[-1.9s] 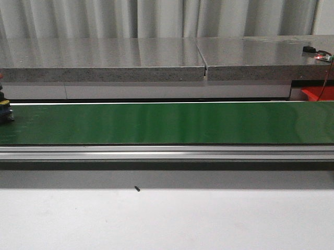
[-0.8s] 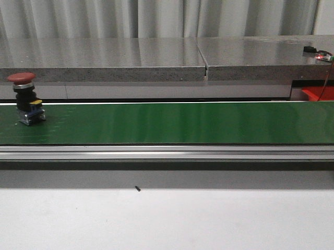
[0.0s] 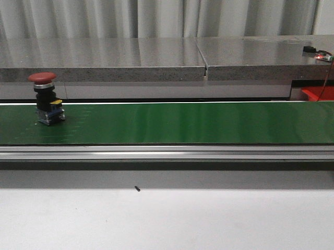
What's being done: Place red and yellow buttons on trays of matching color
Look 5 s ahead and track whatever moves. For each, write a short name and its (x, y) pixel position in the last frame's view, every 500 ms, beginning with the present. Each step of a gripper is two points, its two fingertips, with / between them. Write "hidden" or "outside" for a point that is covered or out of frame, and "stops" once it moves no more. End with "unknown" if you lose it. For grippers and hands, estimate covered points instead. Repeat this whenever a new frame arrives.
red push button: (46, 99) (60, 99) (74, 99) (88, 98) (102, 98) (116, 98) (130, 98) (143, 98) (154, 98) (167, 98) (179, 98)
yellow push button: hidden hidden hidden hidden hidden hidden (3, 108) (6, 102) (15, 101) (26, 101) (39, 101)
robot's right gripper: outside outside outside outside outside outside outside outside (271, 21)/(305, 27) (187, 70)/(215, 67) (173, 85)/(200, 82)

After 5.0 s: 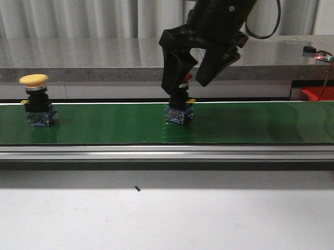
red push button: (180, 98) (190, 97) hidden hidden hidden hidden hidden hidden hidden hidden hidden
yellow push button: (39, 101) (52, 101) (66, 100) (81, 100) (95, 100) (109, 100) (123, 100) (136, 99) (151, 99) (165, 99) (181, 99)
robot's right gripper: (173, 85)/(200, 82) (181, 90)/(196, 88) (307, 16)/(325, 18) outside outside outside outside outside (257, 44)/(285, 42) (188, 74)/(215, 68) (168, 79)/(193, 73)

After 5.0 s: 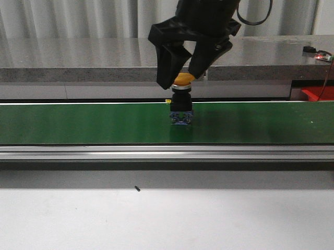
yellow push button: (181, 99) (193, 102) (314, 37) hidden hidden hidden hidden hidden hidden hidden hidden
robot's right gripper: (168, 79)/(193, 73) (179, 89)/(195, 86) (301, 22)/(320, 23) outside outside outside outside outside outside outside outside

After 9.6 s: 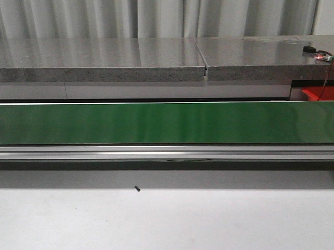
red push button: hidden hidden hidden hidden hidden hidden hidden (2, 106) (9, 104) (23, 103) (38, 103)

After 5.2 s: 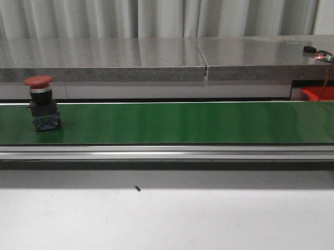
red push button: (43, 103) (58, 103) (73, 103) (88, 103) (104, 103) (120, 103) (136, 103) (152, 103) (168, 103) (182, 103) (197, 103)
red push button: hidden hidden hidden hidden hidden (0, 119) (2, 111) (9, 105) (21, 104) (35, 104) (49, 103)
robot's right gripper: outside outside outside outside outside outside outside outside (258, 33)/(290, 41) (195, 68)/(224, 70) (184, 86)/(210, 84)

